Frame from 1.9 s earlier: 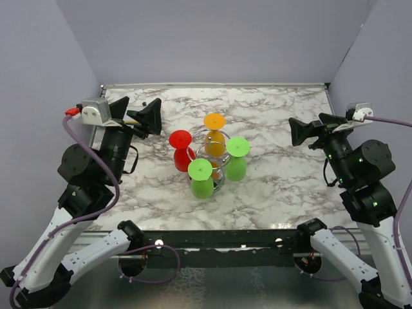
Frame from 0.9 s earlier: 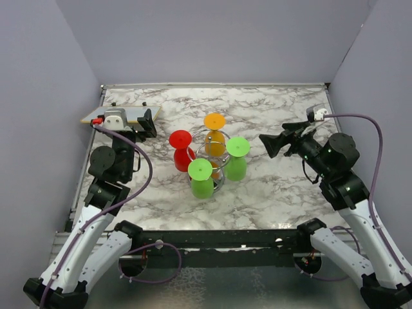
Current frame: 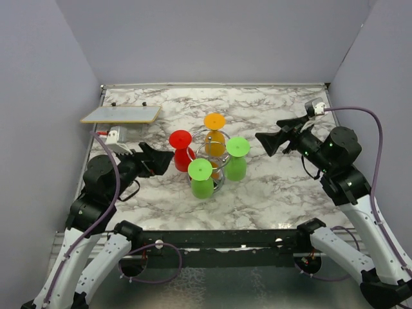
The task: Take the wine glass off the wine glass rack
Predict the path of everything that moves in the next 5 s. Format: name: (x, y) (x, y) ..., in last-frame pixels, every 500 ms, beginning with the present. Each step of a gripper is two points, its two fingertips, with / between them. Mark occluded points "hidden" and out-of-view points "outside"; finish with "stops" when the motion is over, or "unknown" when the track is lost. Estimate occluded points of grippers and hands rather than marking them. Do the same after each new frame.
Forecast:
green plastic wine glass: (202, 180) (202, 180) (202, 180) (202, 180) (202, 180) (201, 180) (201, 179) (200, 177) (201, 180) (199, 187) (193, 183)
robot's left gripper: (154, 153)/(173, 152) (177, 173)/(187, 169) (186, 173)/(190, 170) (189, 168)/(192, 166) (190, 168)/(192, 167) (191, 169)/(193, 167) (192, 168)/(193, 168) (193, 169)/(193, 168) (193, 173)/(193, 173) (190, 182)/(190, 182) (182, 184)/(182, 184)
robot's right gripper: (257, 133)/(277, 121) (262, 133)/(283, 121) (264, 134)/(285, 120) (264, 134)/(285, 121) (264, 134)/(285, 121) (264, 134)/(285, 121) (264, 134)/(285, 122) (265, 134)/(286, 121) (265, 134)/(287, 121) (265, 134)/(287, 121) (268, 136)/(289, 124)

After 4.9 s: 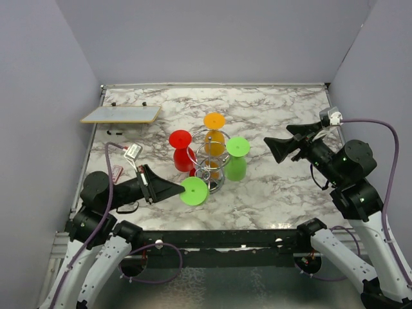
green plastic wine glass: (194, 191) (191, 149) (198, 118) (198, 104) (198, 110) (198, 114) (200, 117) (203, 114) (208, 107) (213, 99) (237, 85)
robot's left gripper: (185, 187)/(185, 187) (177, 152)/(177, 152) (192, 120)/(192, 120) (192, 131)/(192, 131) (192, 146)/(192, 146) (192, 146)/(192, 147) (193, 149)/(193, 150) (193, 151)/(193, 151) (191, 151)/(192, 151) (176, 132)/(189, 163) (159, 123)/(181, 150)
robot's right gripper: (266, 137)/(287, 125) (278, 129)/(300, 116) (257, 108)/(277, 97) (230, 89)/(244, 77) (224, 101)/(230, 95) (210, 110)/(210, 114) (200, 111)/(200, 118) (197, 112)/(197, 118) (197, 112)/(197, 118) (206, 103)/(206, 107) (270, 45)/(290, 47)

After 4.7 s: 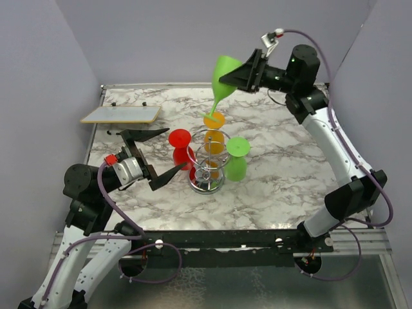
green plastic wine glass: (223, 84) (243, 85) (264, 86) (277, 89) (276, 94) stops
robot's left gripper: (170, 128)/(187, 160) (157, 121)/(179, 147) (151, 121)/(175, 142) (150, 121)/(175, 141) (149, 123)/(174, 143) (148, 125)/(173, 145) (147, 127)/(170, 143) (157, 132)/(180, 134) (152, 128)/(172, 123) (159, 137)/(173, 129) (168, 139)/(175, 134)
robot's right gripper: (219, 80)/(224, 84) (282, 44)/(304, 49) (283, 68)/(301, 71) (273, 85)/(290, 86) (270, 91)/(287, 92) (268, 91)/(288, 93) (278, 76)/(301, 81) (271, 90)/(292, 94) (268, 95)/(287, 95) (265, 98)/(283, 97) (263, 101)/(281, 99)

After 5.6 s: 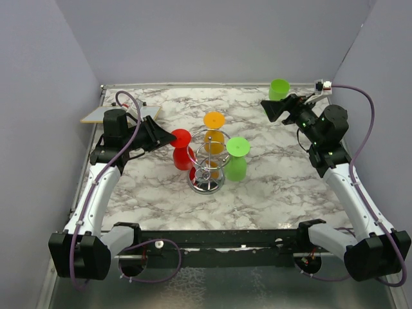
red plastic wine glass: (183, 151) (181, 149) (176, 147) (172, 143) (168, 138) (159, 119) (167, 92) (188, 113) (192, 127) (194, 128) (197, 128)
robot's left gripper: (172, 138)/(175, 137) (174, 139)/(175, 138) (174, 137)/(174, 137) (174, 134)/(174, 134) (171, 132)/(171, 132) (157, 115)/(157, 115) (172, 109)/(172, 110) (183, 153)/(183, 153) (187, 163)/(187, 163) stops
robot's right gripper: (263, 101)/(281, 100) (263, 101)/(281, 100) (263, 101)/(281, 100) (263, 101)/(281, 100) (263, 101)/(281, 100) (263, 101)/(281, 100) (261, 98)/(276, 97) (249, 97)/(255, 95) (229, 117)/(225, 110) (205, 130)/(200, 123) (200, 128)/(193, 120)

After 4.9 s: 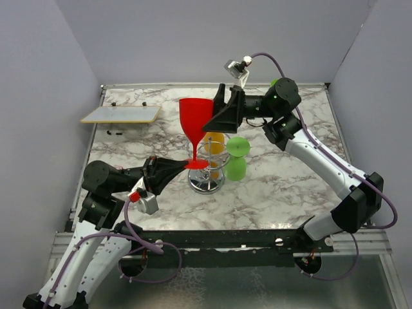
red plastic wine glass: (196, 128) (198, 128) (225, 110) (252, 91) (279, 73) (284, 84) (281, 100) (279, 115) stops
robot's left gripper: (189, 163)/(189, 163) (191, 163)/(191, 163) (190, 161)/(191, 163) (185, 146)/(192, 177) (165, 131)/(184, 161) (141, 117)/(168, 135) (144, 123)/(168, 135) (139, 126)/(164, 137) (135, 127)/(161, 137) (138, 127)/(163, 137) (143, 132)/(167, 140)
robot's right gripper: (201, 128)/(195, 120) (195, 130)/(188, 123) (194, 128)/(189, 120) (198, 120)/(197, 109) (262, 73)/(287, 64) (276, 83)/(300, 83) (275, 106)/(294, 109) (271, 112)/(290, 114) (273, 111)/(292, 114) (271, 110)/(293, 112) (276, 105)/(298, 109)

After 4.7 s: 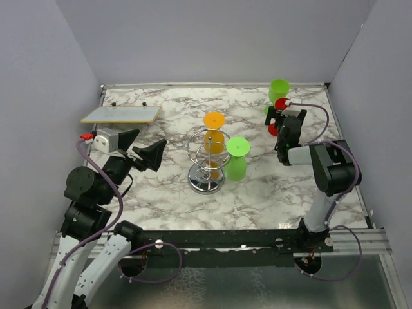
robot's left gripper: (140, 129)/(165, 138) (146, 133)/(169, 140) (156, 137)/(176, 144) (160, 137)/(179, 143) (170, 137)/(187, 142) (179, 136)/(192, 139) (181, 136)/(193, 139) stops
robot's right gripper: (272, 110)/(294, 112) (277, 108)/(299, 113) (258, 109)/(274, 112) (249, 134)/(257, 139) (248, 143)/(251, 148) (242, 148)/(244, 152) (242, 148)/(243, 151) (244, 148)/(245, 151) stops

